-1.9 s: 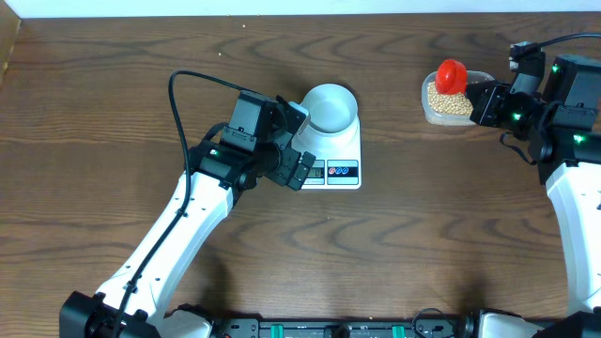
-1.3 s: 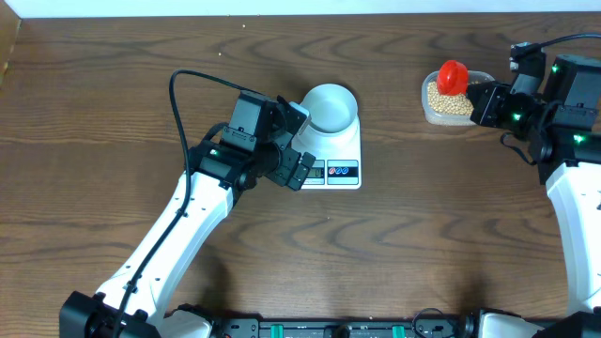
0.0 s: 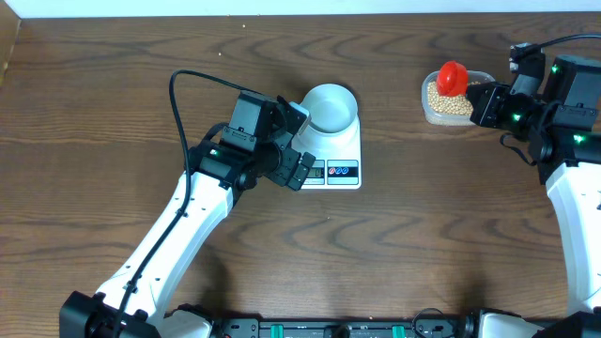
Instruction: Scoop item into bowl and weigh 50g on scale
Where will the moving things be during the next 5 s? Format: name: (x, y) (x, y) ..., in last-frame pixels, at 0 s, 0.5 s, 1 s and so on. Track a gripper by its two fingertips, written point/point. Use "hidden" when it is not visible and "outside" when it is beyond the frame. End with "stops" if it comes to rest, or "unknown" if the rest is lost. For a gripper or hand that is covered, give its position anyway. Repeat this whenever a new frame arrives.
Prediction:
red measuring scoop: (454, 81) (454, 81) (454, 81) (454, 81) (454, 82) (454, 84) (470, 78) (486, 78) (483, 87) (476, 93) (466, 94)
robot's right gripper: (468, 90)/(468, 90) (468, 90)/(468, 90) (468, 90)/(468, 90) (468, 90)/(468, 90) (468, 91)/(468, 91) (467, 95)/(467, 95) (487, 82)/(487, 82) (496, 80)/(496, 80) (493, 89)/(493, 89) (483, 93)/(483, 93) (473, 97)/(473, 97)

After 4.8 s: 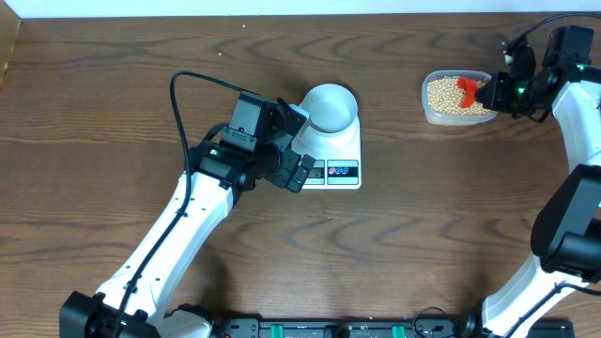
red measuring scoop: (468, 93) (464, 95) (461, 96) (464, 94) (477, 87) (480, 76) (443, 70) (395, 76) (357, 90) (352, 96) (340, 94)
robot's right gripper: (476, 95)/(476, 95) (476, 99)/(476, 99) (470, 102)/(470, 102) (484, 103)/(484, 103) (501, 97)/(501, 97) (509, 89)/(509, 89) (468, 83)/(468, 83) (421, 86)/(421, 86) (384, 95)/(384, 95) (376, 99)/(376, 99) (363, 95)/(363, 95)

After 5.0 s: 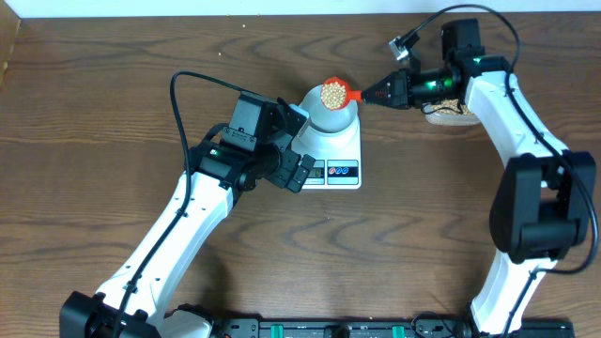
robot's right gripper: (363, 95)/(363, 95) (360, 93)/(360, 93) (356, 98)/(356, 98) (351, 101)/(351, 101) (351, 98)/(351, 98) (350, 94)/(350, 94) (350, 93)/(350, 93) (350, 93)/(350, 93) (351, 95)/(351, 95) (353, 92)/(353, 92) (350, 96)/(350, 96)

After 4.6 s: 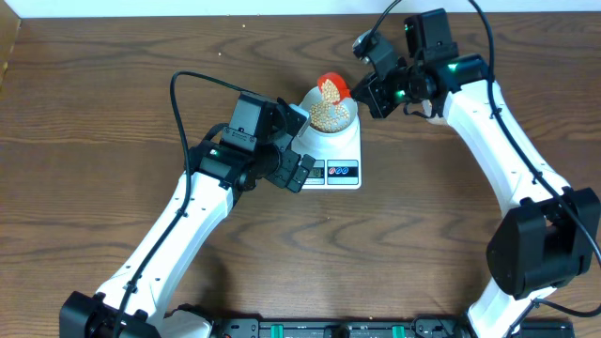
red measuring scoop: (335, 88) (333, 91) (335, 93) (341, 90) (354, 76) (366, 63) (454, 68) (483, 85) (470, 96) (456, 97) (472, 90)
robot's right gripper: (352, 94)/(352, 94) (350, 96)/(350, 96) (351, 98)/(351, 98) (356, 100)/(356, 100) (357, 96)/(357, 96) (390, 71)/(390, 71) (492, 70)/(492, 70) (491, 96)/(491, 96) (476, 105)/(476, 105) (468, 101)/(468, 101) (496, 98)/(496, 98)

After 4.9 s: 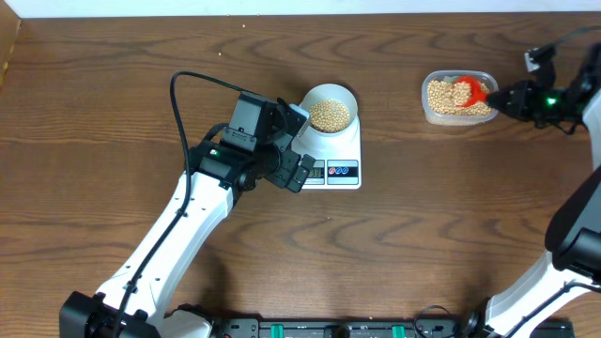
red measuring scoop: (470, 92) (477, 81) (446, 74) (394, 82) (358, 94) (346, 106) (341, 109) (342, 99) (340, 96) stops
robot's right gripper: (490, 99)/(490, 99) (503, 91)/(503, 91) (468, 83)/(468, 83) (416, 88)/(416, 88) (383, 98)/(383, 98) (368, 108)/(368, 108) (360, 110)/(360, 110) (361, 103)/(361, 103) (360, 99)/(360, 99) (355, 101)/(355, 101) (356, 101)/(356, 101)

